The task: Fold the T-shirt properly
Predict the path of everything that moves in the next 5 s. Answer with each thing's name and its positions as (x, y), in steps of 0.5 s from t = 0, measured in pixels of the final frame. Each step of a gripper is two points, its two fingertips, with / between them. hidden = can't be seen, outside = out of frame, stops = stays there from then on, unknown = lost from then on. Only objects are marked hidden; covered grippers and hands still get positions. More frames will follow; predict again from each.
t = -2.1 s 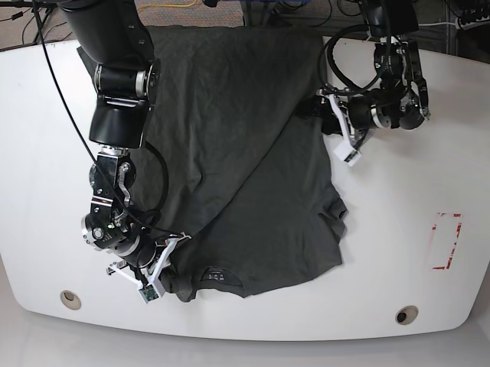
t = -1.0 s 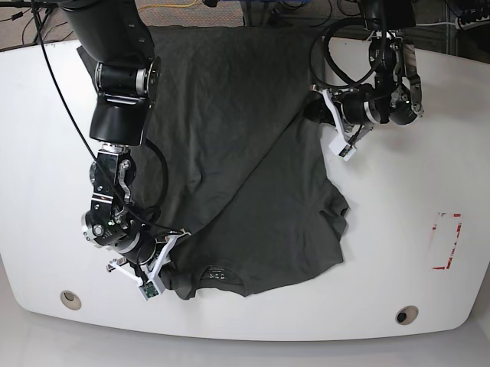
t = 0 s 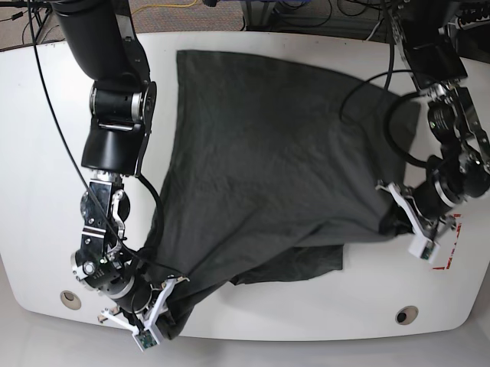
dark grey T-shirt: (274, 170) (283, 239) (286, 308) (261, 250) (249, 208) stops
robot's left gripper: (387, 242)/(386, 241) (453, 347)/(451, 346) (464, 356)/(462, 356) (423, 215)/(421, 214) (408, 135)/(406, 134) (413, 134)/(412, 133) (420, 156)/(419, 155) (424, 163)/(423, 162) (424, 163)/(422, 161) (424, 163)/(422, 162) (425, 171)/(424, 170)
robot's right gripper: (169, 328)/(166, 329) outside outside (124, 221)/(121, 222) (131, 158)/(129, 159) (132, 146)/(128, 148) (143, 161)/(100, 174) (118, 195)/(77, 197) (122, 219)/(87, 216) (129, 212)/(97, 206) (141, 216)/(112, 210)

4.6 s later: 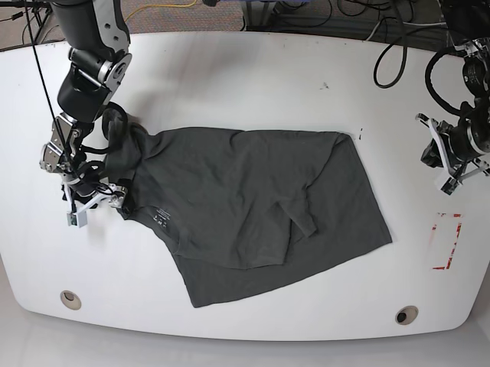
dark grey T-shirt: (247, 206) (247, 206) (247, 206) (244, 204) (240, 202) (240, 201) (240, 201) (240, 201) (242, 201) (253, 204) (266, 240)
robot's left gripper: (424, 166)/(423, 165) (425, 172)/(424, 171) (429, 179)/(426, 177) (439, 206)/(413, 205) (416, 214)/(392, 221) (394, 218)/(372, 227) (376, 227)/(355, 237) (362, 229)/(360, 230) (374, 230)/(374, 230) (400, 239)/(399, 239) (448, 262)/(447, 263)
robot's right gripper: (131, 213)/(99, 207) (140, 215)/(116, 211) (132, 209)/(132, 209) (124, 209)/(123, 209) (128, 204)/(127, 204) (126, 208)/(125, 208) (125, 208)/(124, 208) (125, 208)/(124, 208) (116, 216)/(115, 216) (122, 227)/(121, 227) (107, 264)/(106, 264)

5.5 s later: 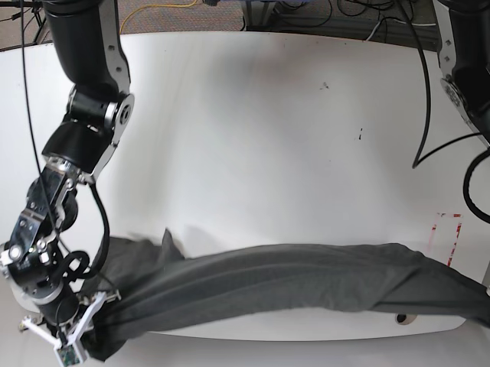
dark grey T-shirt: (279, 283) (314, 333) (291, 287) (281, 220) (287, 168) (288, 148) (290, 139) (291, 133) (290, 132) (292, 130) (294, 127)
robot's left gripper: outside outside outside (488, 235)/(487, 236) (481, 160)/(481, 160) (479, 123)/(478, 123) (481, 104)/(480, 104) stops
robot's right gripper: (92, 342)/(91, 342) outside (59, 316)/(58, 316) (84, 206)/(83, 206) (97, 141)/(96, 142) (107, 116)/(106, 116) (111, 111)/(110, 111) (112, 105)/(111, 105) (112, 102)/(111, 103) (119, 99)/(106, 100) (130, 100)/(101, 102)

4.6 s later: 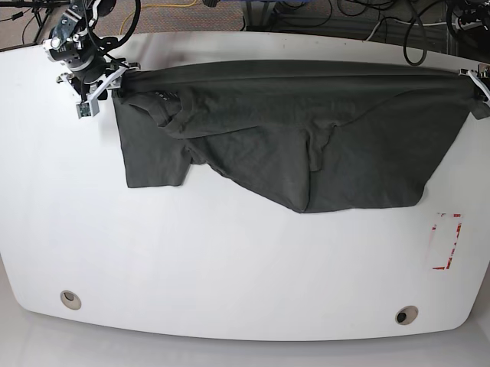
robot's left gripper: (479, 101)/(479, 101) (480, 100)/(479, 100) (480, 101)/(479, 100) (480, 101)/(479, 100) (480, 101)/(479, 101) (487, 103)/(473, 100) (488, 128)/(469, 123) (473, 175)/(452, 172) (437, 203)/(417, 202) (420, 207)/(402, 208) (403, 206)/(394, 206)
robot's right gripper: (122, 98)/(104, 99) (130, 106)/(102, 107) (132, 123)/(105, 121) (138, 123)/(113, 120) (159, 125)/(135, 123) (145, 123)/(144, 123) (145, 123)/(144, 123) (145, 124)/(144, 124) (145, 125)/(144, 125) stops

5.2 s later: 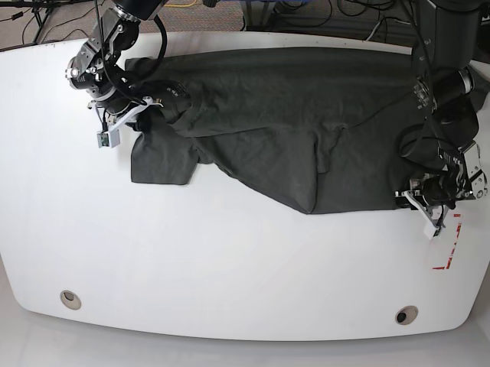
dark grey T-shirt: (299, 123) (305, 128) (320, 143) (325, 193) (314, 294) (314, 341) (314, 333) (314, 333) (314, 340) (302, 332) (293, 290)
robot's left gripper: (400, 203)/(399, 203) (420, 201)/(419, 201) (440, 212)/(439, 212) (455, 252)/(454, 252) (488, 318)/(487, 318) outside outside outside outside outside outside
robot's right gripper: (144, 130)/(143, 130) (146, 142)/(145, 142) (151, 170)/(150, 170) (132, 232)/(131, 233) (109, 322)/(107, 322) outside outside outside outside outside (74, 363)/(72, 364)

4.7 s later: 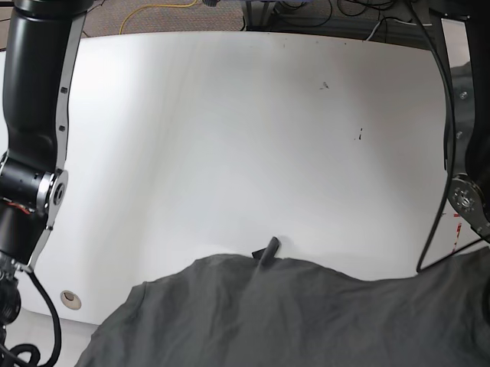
dark grey T-shirt: (299, 329) (291, 270) (303, 217) (320, 193) (322, 192) (322, 192) (322, 192) (322, 192) (322, 191) (316, 187) (303, 170)
robot's left gripper: outside (486, 309)/(485, 309) (470, 203)/(469, 203) (463, 139)/(462, 139) (460, 127)/(459, 127) (461, 127)/(460, 127) (460, 127)/(459, 127) (459, 132)/(458, 131) (458, 129)/(457, 129) (447, 127)/(446, 126) (436, 105)/(435, 105)
robot's right gripper: outside (75, 323)/(74, 323) (103, 222)/(102, 223) (123, 153)/(123, 153) (191, 154)/(167, 162) (209, 166)/(180, 175) (212, 160)/(185, 165) (221, 175)/(195, 178) (209, 172)/(207, 172) (194, 160)/(193, 161) (183, 117)/(182, 118)

